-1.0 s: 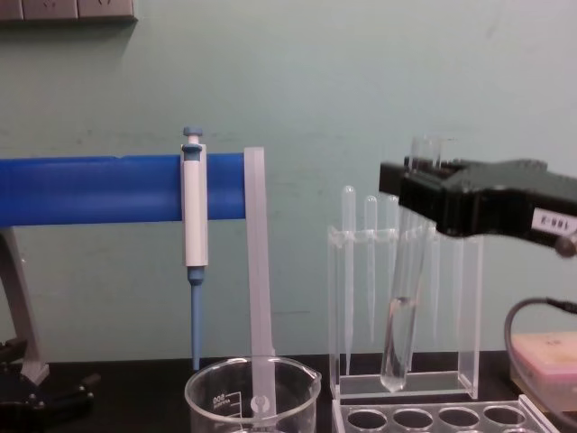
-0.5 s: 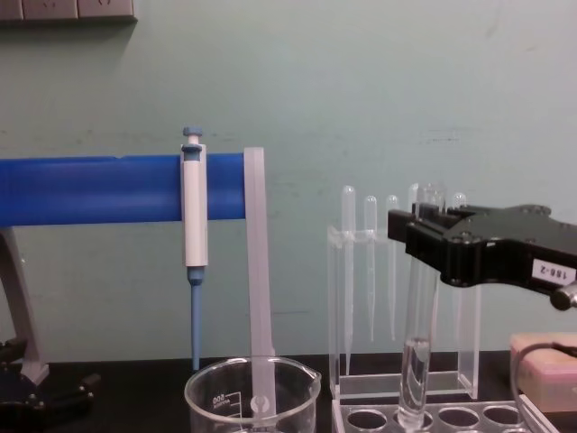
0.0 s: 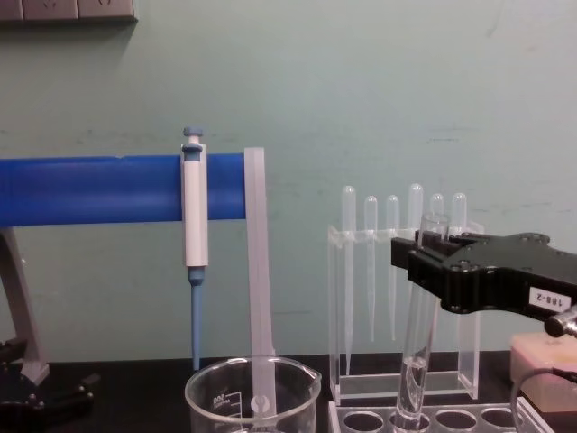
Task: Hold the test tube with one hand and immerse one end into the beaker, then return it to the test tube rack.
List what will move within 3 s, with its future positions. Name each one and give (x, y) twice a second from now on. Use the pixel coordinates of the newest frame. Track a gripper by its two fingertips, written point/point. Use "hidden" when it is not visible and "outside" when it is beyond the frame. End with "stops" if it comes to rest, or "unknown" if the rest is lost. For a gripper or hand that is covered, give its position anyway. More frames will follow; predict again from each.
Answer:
glass test tube: (420, 328) (418, 308) (412, 331) (406, 350) (408, 358) (412, 364) (414, 368)
robot's right gripper: (400, 253)/(417, 246) (399, 229)/(416, 223) (391, 253)/(407, 247) (379, 290)/(395, 284) (372, 275)/(412, 262) (492, 211)/(568, 197) (554, 317)/outside

